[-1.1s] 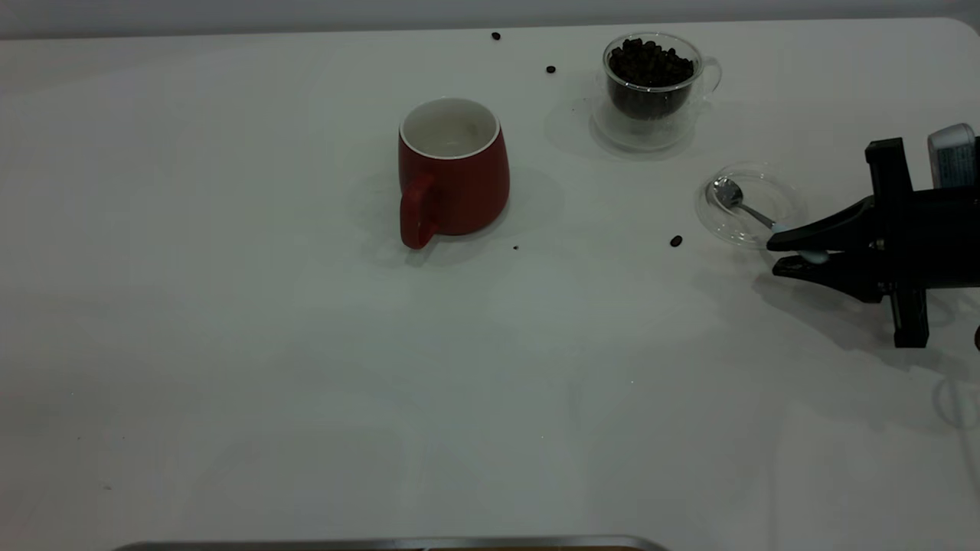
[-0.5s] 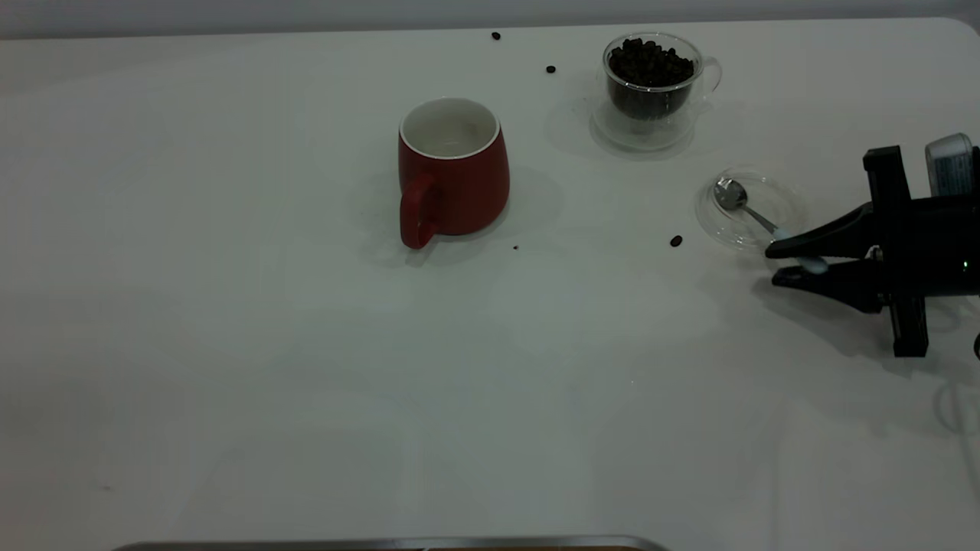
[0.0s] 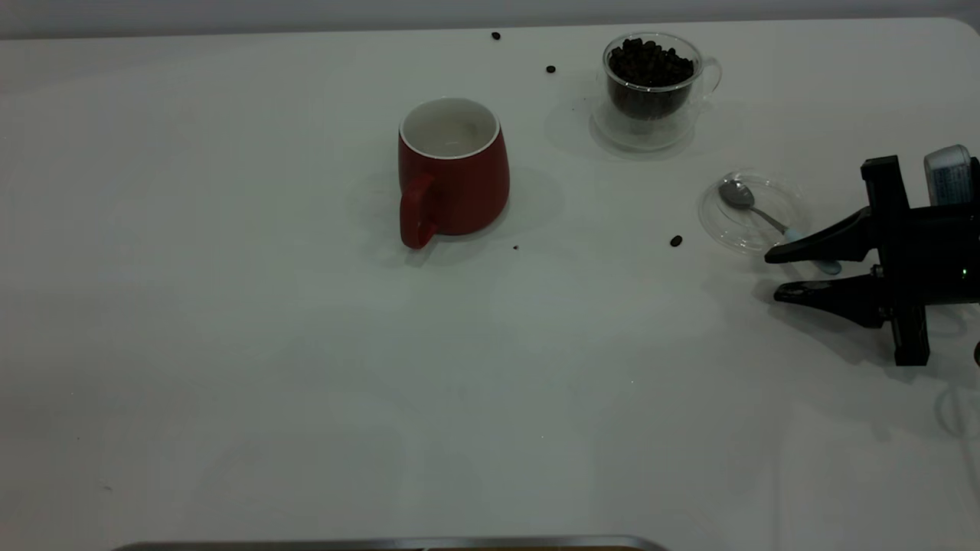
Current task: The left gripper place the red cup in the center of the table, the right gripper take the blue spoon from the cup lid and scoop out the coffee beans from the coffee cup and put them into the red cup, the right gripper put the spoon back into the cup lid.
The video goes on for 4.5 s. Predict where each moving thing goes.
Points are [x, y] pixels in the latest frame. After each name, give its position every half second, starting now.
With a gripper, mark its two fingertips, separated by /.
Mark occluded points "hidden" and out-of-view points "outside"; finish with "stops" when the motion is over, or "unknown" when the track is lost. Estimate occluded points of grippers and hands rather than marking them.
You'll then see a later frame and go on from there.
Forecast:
robot's right gripper: [840, 283]/[846, 319] [840, 256]/[847, 301] [848, 258]/[864, 312] [874, 297]/[906, 349] [954, 118]/outside outside outside outside outside outside

